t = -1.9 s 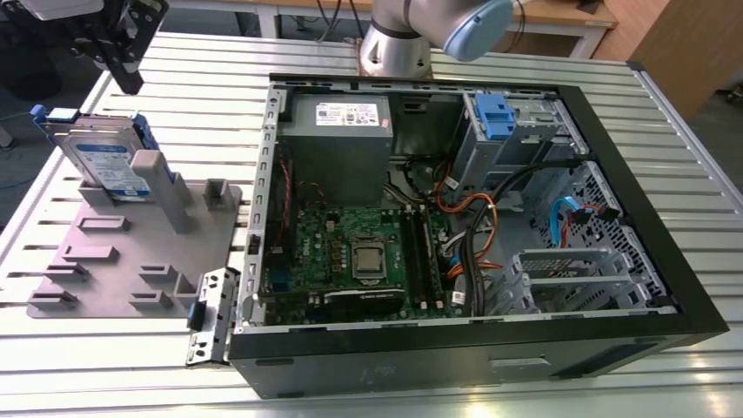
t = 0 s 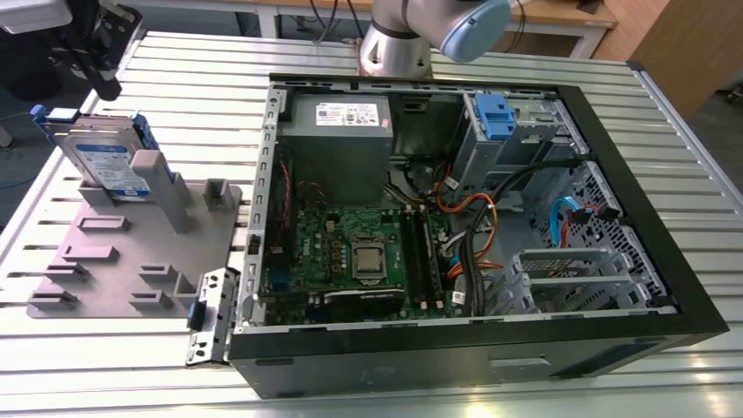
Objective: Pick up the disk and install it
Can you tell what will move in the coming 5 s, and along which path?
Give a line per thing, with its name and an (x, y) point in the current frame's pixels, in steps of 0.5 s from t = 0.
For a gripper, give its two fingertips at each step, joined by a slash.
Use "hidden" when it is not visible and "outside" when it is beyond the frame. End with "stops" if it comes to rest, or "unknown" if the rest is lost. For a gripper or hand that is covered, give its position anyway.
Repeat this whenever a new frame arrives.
black robot gripper: (108, 98)/(114, 94) (103, 99)/(109, 96) (98, 101)/(104, 97) (93, 102)/(99, 99) (88, 104)/(94, 100) (82, 105)/(88, 102) (80, 109)/(86, 105) (79, 113)/(85, 109) stops

